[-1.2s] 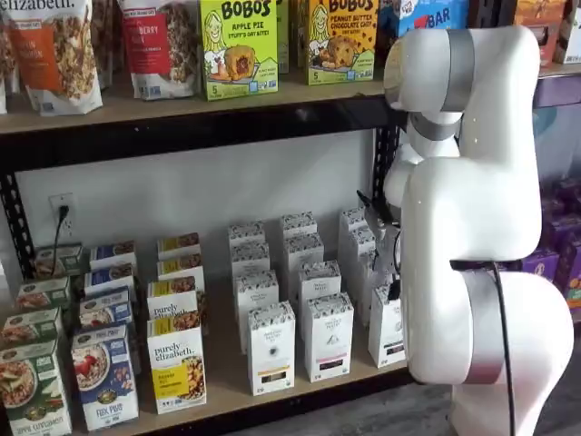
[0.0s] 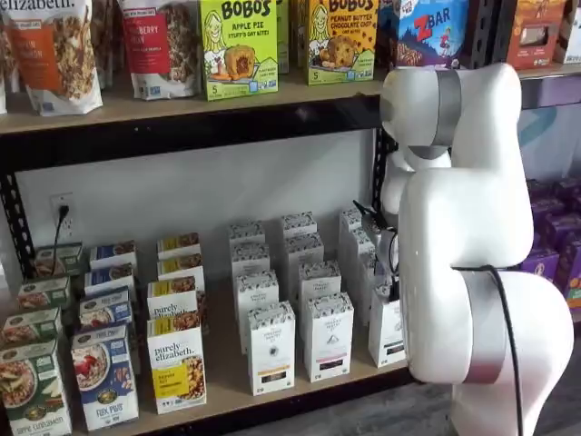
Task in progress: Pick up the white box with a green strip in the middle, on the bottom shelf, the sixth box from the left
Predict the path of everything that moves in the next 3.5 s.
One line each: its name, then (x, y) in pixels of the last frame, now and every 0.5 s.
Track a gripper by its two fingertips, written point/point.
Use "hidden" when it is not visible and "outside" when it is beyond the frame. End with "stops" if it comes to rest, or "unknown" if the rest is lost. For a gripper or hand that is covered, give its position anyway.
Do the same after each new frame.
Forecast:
robot gripper: (392, 302)/(424, 296) (394, 308)/(425, 302) (395, 315)/(425, 309) (396, 320)/(426, 313) (396, 320)/(425, 314) (393, 319)/(420, 313) (393, 319)/(420, 314) (395, 322)/(423, 317)

